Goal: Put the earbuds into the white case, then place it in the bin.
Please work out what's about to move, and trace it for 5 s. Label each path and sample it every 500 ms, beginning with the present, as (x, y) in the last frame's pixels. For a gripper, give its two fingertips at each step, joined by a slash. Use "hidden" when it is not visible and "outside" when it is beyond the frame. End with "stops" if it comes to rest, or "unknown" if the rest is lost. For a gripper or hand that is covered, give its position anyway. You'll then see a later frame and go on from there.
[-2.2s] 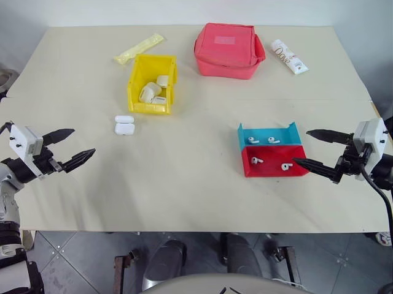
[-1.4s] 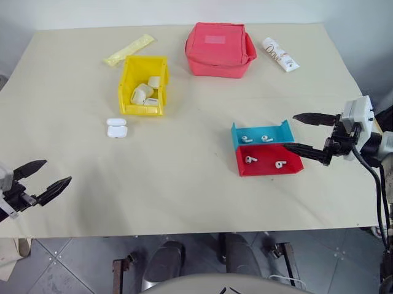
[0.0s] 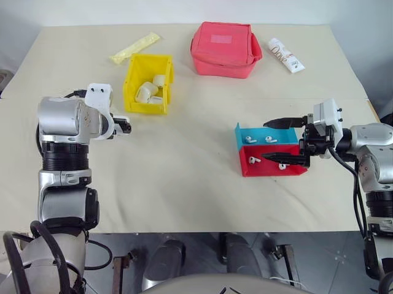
white earbud charging case: (120, 125) (119, 124) (118, 124) (116, 123) (143, 127) (173, 133) (187, 140) (190, 147) (191, 150) stops
left gripper: (127, 121)/(130, 129) (126, 123)/(130, 129) (124, 123)/(128, 130) (122, 124)/(126, 130) (146, 128)/(152, 140) (174, 129)/(183, 149) (187, 133)/(196, 157) (190, 139)/(199, 164) (191, 142)/(200, 167) stops
right gripper: (263, 124)/(261, 155) (264, 124)/(261, 155) (265, 124)/(263, 155) (267, 124)/(265, 154) (300, 145)/(287, 171) (330, 171)/(308, 193) (321, 162)/(301, 184) (290, 150)/(283, 170) (287, 156)/(285, 171) (285, 156)/(283, 171) (283, 157)/(282, 169)

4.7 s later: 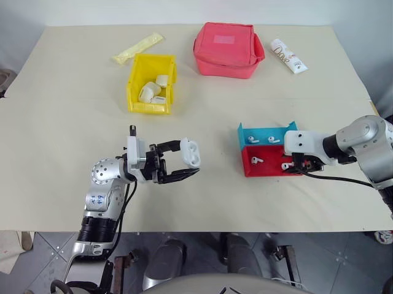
white earbud charging case: (190, 153) (190, 153) (194, 152) (210, 149) (217, 147) (218, 145) (218, 143) (205, 138) (186, 129) (182, 125) (182, 130)
white earbud: (286, 165) (285, 163) (274, 155) (243, 137) (229, 129) (226, 133) (223, 137) (209, 132) (189, 123) (184, 119) (184, 124)
left gripper: (190, 144)/(200, 169) (190, 144)/(200, 168) (194, 143)/(203, 168) (212, 139)/(218, 166) (219, 137)/(224, 166) (220, 136)/(224, 164) (220, 136)/(225, 162) (207, 130)/(213, 155) (187, 123)/(195, 145) (182, 119)/(193, 140) (182, 124)/(193, 145)
right gripper: (285, 157)/(282, 171) (282, 158)/(281, 167) (270, 150)/(269, 158) (239, 132)/(237, 141) (227, 123)/(224, 135) (227, 127)/(223, 142) (226, 131)/(222, 149) (267, 138)/(255, 160) (325, 153)/(304, 177) (311, 129)/(293, 157) (289, 120)/(278, 140)

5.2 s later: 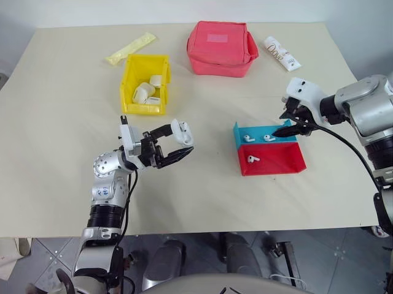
right gripper: (279, 118)/(272, 134) (265, 123)/(261, 132) (249, 126)/(246, 134) (245, 134)/(242, 141) (245, 136)/(243, 142) (247, 135)/(245, 140) (249, 134)/(247, 138) (254, 132)/(252, 138) (253, 132)/(251, 140) (252, 130)/(250, 141) (250, 128)/(248, 138)

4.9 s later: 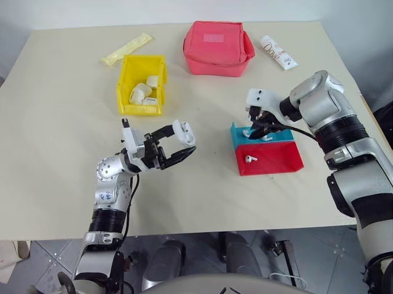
white earbud charging case: (184, 134) (185, 129) (185, 129) (185, 129) (186, 130) (185, 131) (184, 132) (184, 134) (184, 135) (190, 132) (212, 134)
white earbud: (185, 127) (186, 123) (186, 123) (186, 123) (187, 123) (186, 124) (185, 126) (185, 127) (185, 129) (191, 126) (214, 128)
white earbud: (266, 138) (266, 138) (264, 137) (263, 137) (262, 136) (262, 136) (263, 137) (264, 138) (264, 138) (260, 121) (235, 127)
left gripper: (183, 127)/(196, 147) (184, 123)/(197, 143) (184, 123)/(197, 143) (184, 123)/(197, 143) (184, 124)/(198, 143) (184, 125)/(197, 145) (184, 126)/(197, 145) (182, 128)/(196, 147) (182, 129)/(196, 148) (189, 126)/(202, 146) (212, 127)/(221, 151)
right gripper: (251, 128)/(249, 138) (247, 129)/(245, 135) (244, 130)/(242, 135) (259, 129)/(256, 134) (263, 129)/(260, 136) (263, 130)/(260, 137) (263, 132)/(261, 139) (263, 135)/(260, 141) (263, 137)/(262, 143) (257, 120)/(256, 125) (236, 122)/(230, 132)

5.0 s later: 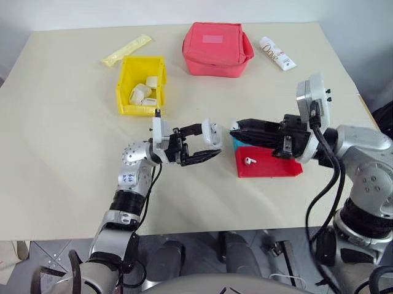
white earbud charging case: (212, 134) (212, 135) (213, 135) (211, 138) (210, 140) (209, 142) (211, 144) (211, 145) (212, 143) stops
white earbud: (214, 128) (216, 129) (217, 129) (216, 132) (215, 134) (214, 136) (215, 138) (216, 138) (217, 135) stops
white earbud: (235, 127) (229, 132) (222, 137) (216, 142) (214, 143) (213, 145) (213, 146) (214, 146) (215, 144) (216, 146) (216, 147)
left gripper: (212, 127)/(221, 151) (213, 128)/(221, 152) (214, 129)/(222, 152) (212, 132)/(220, 155) (212, 134)/(219, 157) (211, 135)/(217, 159) (212, 137)/(218, 161) (212, 137)/(220, 161) (214, 135)/(221, 159) stops
right gripper: (236, 122)/(230, 132) (229, 127)/(224, 137) (223, 132)/(217, 141) (216, 138)/(211, 146) (215, 140)/(210, 148) (214, 142)/(209, 149) (213, 142)/(209, 149) (214, 142)/(209, 150) (215, 140)/(211, 148) (214, 143)/(209, 151) (213, 144)/(208, 153)

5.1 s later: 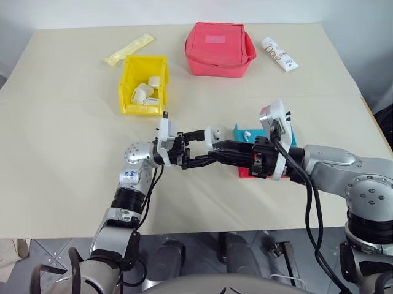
white earbud charging case: (214, 141) (215, 143) (214, 144) (212, 143) (204, 135) (196, 127) (185, 127) (185, 125) (185, 131) (183, 133) (182, 136)
white earbud: (217, 134) (219, 136) (218, 137) (216, 136) (207, 129) (199, 121) (187, 121) (187, 119) (186, 125) (185, 127) (183, 129)
white earbud: (216, 148) (217, 149) hidden hidden hidden (232, 142) (234, 143) (233, 143) stops
left gripper: (215, 135)/(220, 157) (216, 136)/(222, 160) (215, 137)/(221, 161) (213, 136)/(219, 160) (205, 129)/(213, 151) (196, 122)/(206, 142) (185, 121)/(195, 141) (185, 119)/(196, 139) (184, 125)/(196, 145) (183, 128)/(194, 147) (181, 130)/(194, 148)
right gripper: (213, 144)/(208, 153) (214, 145)/(208, 153) (214, 145)/(209, 154) (216, 145)/(212, 154) (228, 136)/(223, 145) (240, 128)/(235, 135) (297, 143)/(283, 157) (314, 134)/(291, 153) (281, 123)/(267, 135) (267, 124)/(253, 136) (258, 128)/(245, 140)

